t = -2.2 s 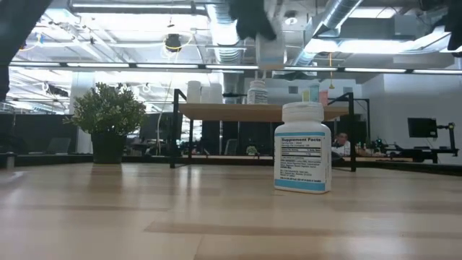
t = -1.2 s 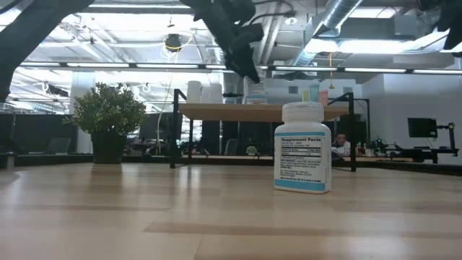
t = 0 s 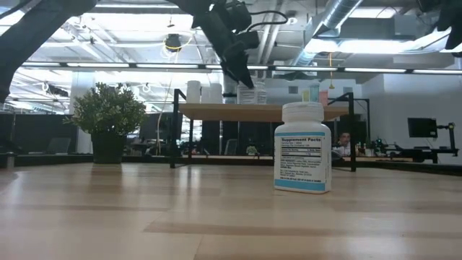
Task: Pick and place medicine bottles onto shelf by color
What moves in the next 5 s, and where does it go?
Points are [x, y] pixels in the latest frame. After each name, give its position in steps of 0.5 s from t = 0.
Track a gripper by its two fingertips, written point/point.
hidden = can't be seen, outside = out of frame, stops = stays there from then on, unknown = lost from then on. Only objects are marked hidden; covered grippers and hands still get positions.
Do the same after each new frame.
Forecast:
robot's left gripper: [250, 90]/[252, 88] [256, 86]/[259, 83] [269, 56]/[272, 53] [252, 45]/[251, 37] [220, 37]/[216, 20] [150, 24]/outside [134, 30]/[122, 11] [169, 42]/[170, 34] [147, 64]/[147, 58] [126, 80]/[126, 70] [125, 85]/[124, 75]
robot's right gripper: [440, 31]/[449, 49] [440, 31]/[449, 49] [440, 31]/[450, 49] [426, 20]/[429, 41] [414, 25]/[404, 45] [424, 36]/[410, 58] [412, 59]/[399, 80] [386, 69]/[383, 86] [379, 73]/[379, 90] [386, 72]/[386, 91] [389, 72]/[389, 92]

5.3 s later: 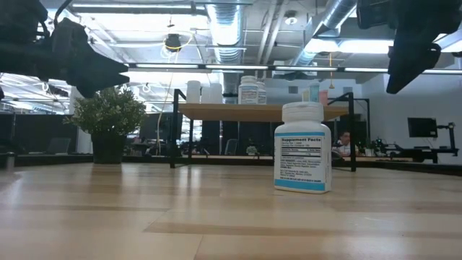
white supplement bottle with blue label: [302, 147] [302, 147] [302, 147] [302, 147] [302, 147] [302, 147] [298, 147] [296, 147] [295, 146] [297, 139] [300, 131]
robot's right gripper: [391, 74]/[391, 93] [389, 73]/[389, 92] [381, 63]/[372, 83] [375, 70]/[358, 87] [354, 99]/[341, 114] [319, 122]/[318, 132] [298, 122]/[300, 132] [297, 125]/[296, 133] [290, 128]/[292, 136] [289, 126]/[293, 134] [292, 116]/[297, 124]

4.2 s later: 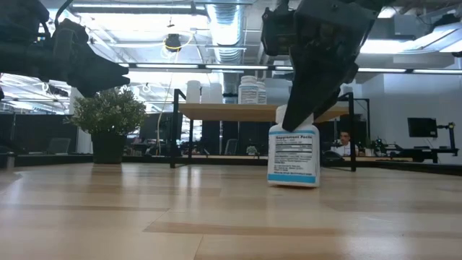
white supplement bottle with blue label: [294, 146] [299, 134] [299, 130] [281, 97] [277, 92] [272, 84] [267, 76] [269, 82] [271, 88] stops
robot's right gripper: [290, 128]/[292, 136] [293, 117]/[297, 125] [292, 113]/[296, 121] [279, 79]/[283, 91] [275, 77]/[278, 87] [262, 53]/[264, 62] [261, 60]/[264, 66] [266, 72]/[269, 76] [268, 79]/[270, 81] [267, 78]/[269, 81] [264, 77]/[266, 79]

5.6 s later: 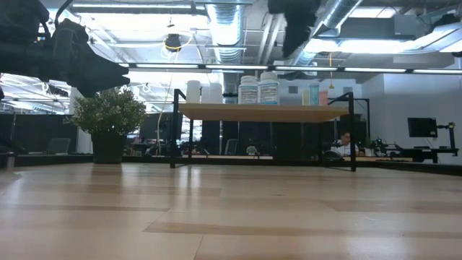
robot's right gripper: [282, 51]/[283, 58] [281, 77]/[283, 79] [276, 78]/[278, 80] [277, 72]/[280, 74] [304, 28]/[304, 34] [360, 27]/[354, 36] [369, 35]/[362, 44] [377, 48]/[370, 56] [369, 59]/[363, 67] [369, 65]/[362, 72] [369, 66]/[362, 73]

